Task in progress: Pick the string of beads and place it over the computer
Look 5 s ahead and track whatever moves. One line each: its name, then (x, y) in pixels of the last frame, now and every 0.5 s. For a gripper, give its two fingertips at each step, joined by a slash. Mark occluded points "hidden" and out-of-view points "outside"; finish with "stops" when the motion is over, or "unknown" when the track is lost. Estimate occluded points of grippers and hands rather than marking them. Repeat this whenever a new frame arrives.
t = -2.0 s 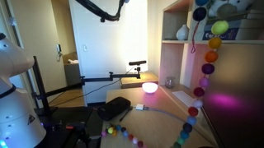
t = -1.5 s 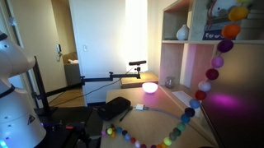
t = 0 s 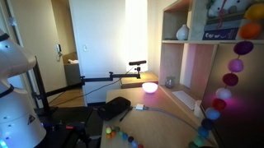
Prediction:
string of colourful beads: (219, 104) (213, 99) (224, 124) (154, 135) (120, 136) stops

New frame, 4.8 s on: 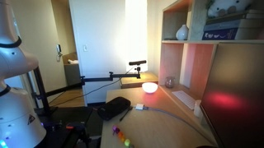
gripper: outside outside outside outside outside outside outside (227, 104)/(240, 89) (228, 111)/(239, 100) (227, 112)/(239, 101) (216, 117)/(225, 107)

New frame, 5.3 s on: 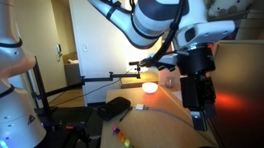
gripper: (204, 131)/(213, 119) (185, 143)/(196, 129) outside/(182, 139) outside/(173, 146) outside/(159, 141) outside/(162, 140) outside/(161, 140) outside/(157, 141) outside/(155, 141) outside/(148, 146) outside

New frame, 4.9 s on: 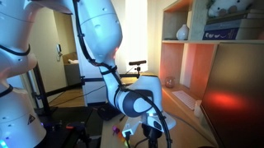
gripper: outside outside outside/(169, 144) outside/(173, 143) outside/(173, 143) outside/(173, 143) outside/(169, 140) (162, 146)/(165, 128) stops

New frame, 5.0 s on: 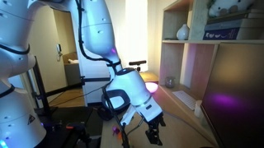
gripper: (161, 145)/(164, 127) (161, 145)/(164, 127) (160, 145)/(163, 127) (155, 144)/(159, 126) outside/(162, 138) outside/(162, 146) outside outside outside outside outside

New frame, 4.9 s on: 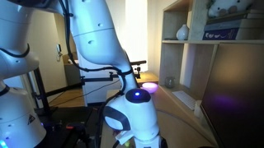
string of colourful beads: (121, 136) (122, 136) (141, 136) (162, 136) (177, 134) (179, 135) (177, 123) (184, 109) (182, 108) (178, 111) (175, 112)
gripper: outside outside outside (170, 128)/(171, 124) (178, 114)/(179, 111) (180, 121)/(181, 117) (177, 96)/(177, 93) (185, 76)/(185, 73) (197, 61)/(197, 58) (177, 85)/(176, 82) (175, 78)/(174, 75)

